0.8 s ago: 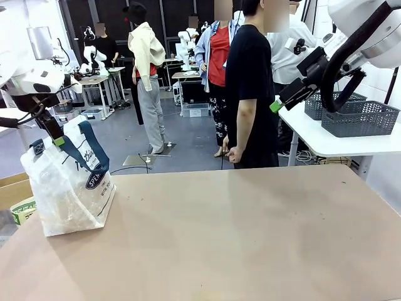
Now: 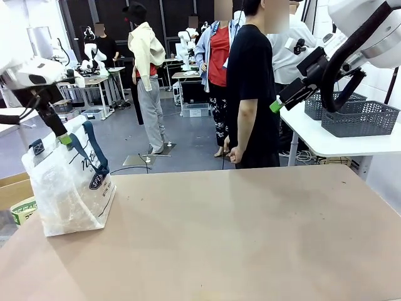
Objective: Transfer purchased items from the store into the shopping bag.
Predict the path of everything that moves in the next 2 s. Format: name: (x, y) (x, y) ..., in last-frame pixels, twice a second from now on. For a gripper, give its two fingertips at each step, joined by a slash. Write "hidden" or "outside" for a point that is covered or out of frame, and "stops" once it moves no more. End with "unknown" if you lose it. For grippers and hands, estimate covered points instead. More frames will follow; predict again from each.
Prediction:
robot's left gripper: (67, 142)/(58, 127) (78, 121)/(75, 107) (105, 126)/(99, 112) (123, 137)/(117, 123) (123, 137)/(117, 123)

